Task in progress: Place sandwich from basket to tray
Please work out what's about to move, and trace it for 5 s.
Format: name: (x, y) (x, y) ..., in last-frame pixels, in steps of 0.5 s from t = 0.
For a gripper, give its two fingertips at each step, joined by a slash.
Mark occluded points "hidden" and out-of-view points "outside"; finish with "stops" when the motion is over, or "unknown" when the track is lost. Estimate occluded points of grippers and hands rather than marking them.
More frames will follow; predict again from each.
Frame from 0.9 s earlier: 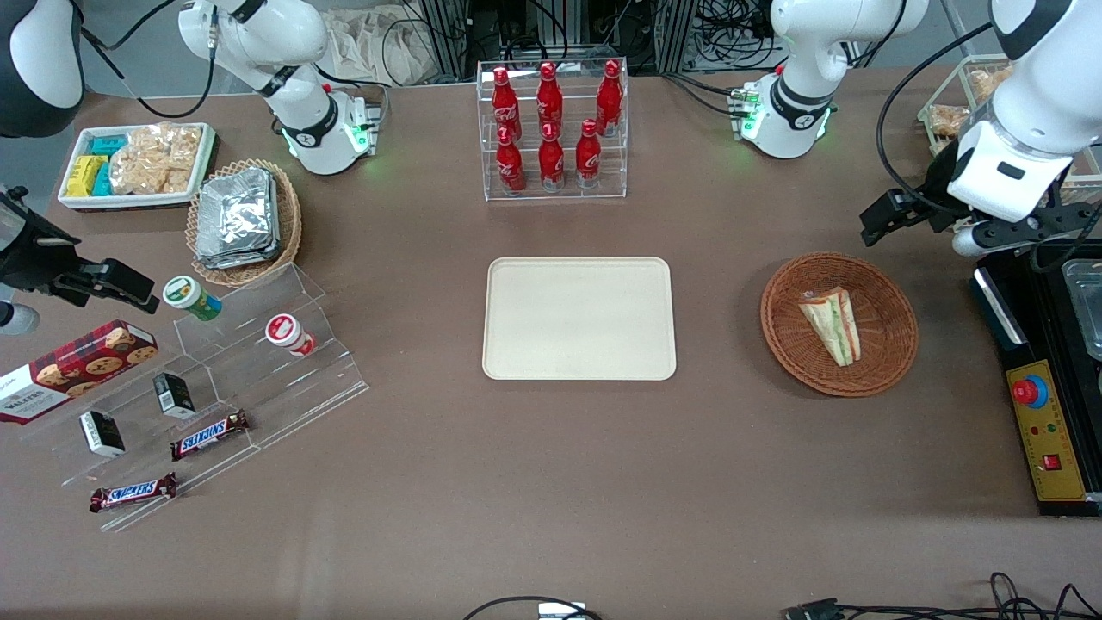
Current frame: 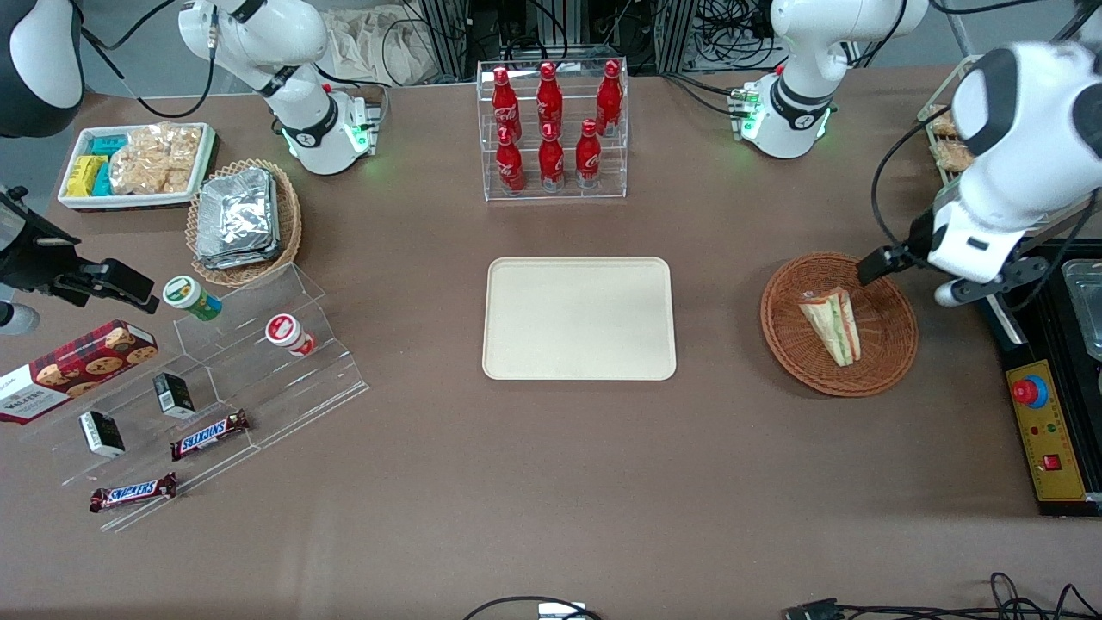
wrapped triangular sandwich: (833, 324) (833, 324) (833, 324) (842, 316) (886, 281) (915, 240) (756, 242) (677, 275) (656, 298) (644, 314) (642, 319)
gripper: (863, 282)/(914, 264) (829, 316)/(870, 300) (818, 326)/(853, 312) (828, 325)/(843, 319) (878, 279)/(889, 275) (923, 228)/(938, 225) (729, 217)/(743, 215) (663, 243)/(676, 241) (642, 298)/(652, 298) (636, 307)/(645, 308) (638, 311)/(647, 311)

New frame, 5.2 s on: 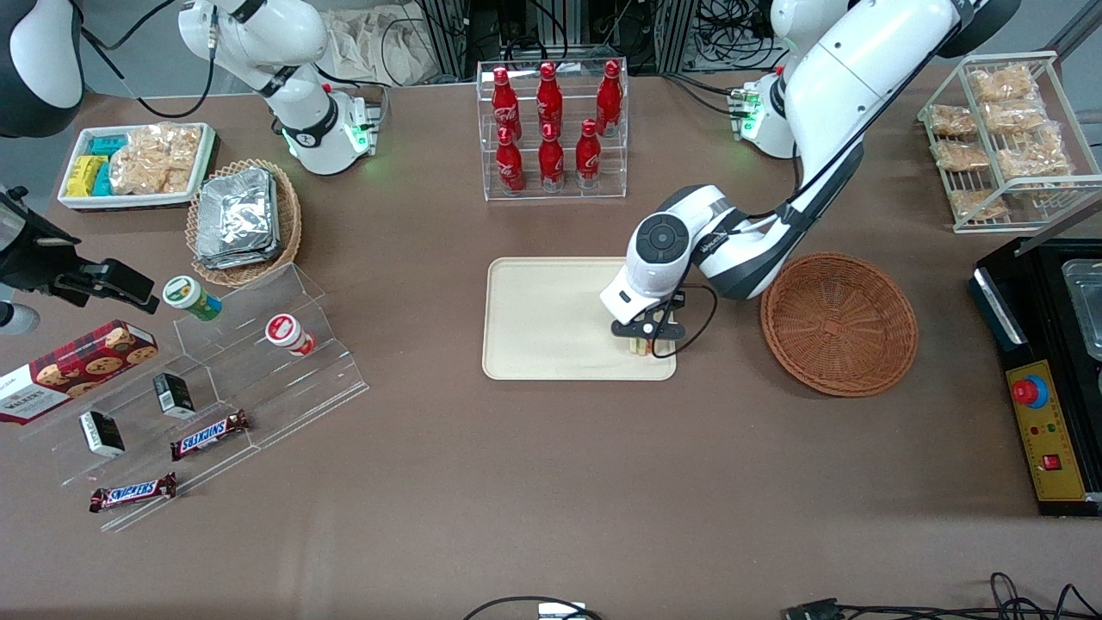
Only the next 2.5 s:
gripper: (634, 310)/(651, 311) (621, 308)/(665, 310) (623, 316)/(669, 315) (679, 298)/(738, 285) (817, 286)/(881, 270) (916, 275)/(981, 258)

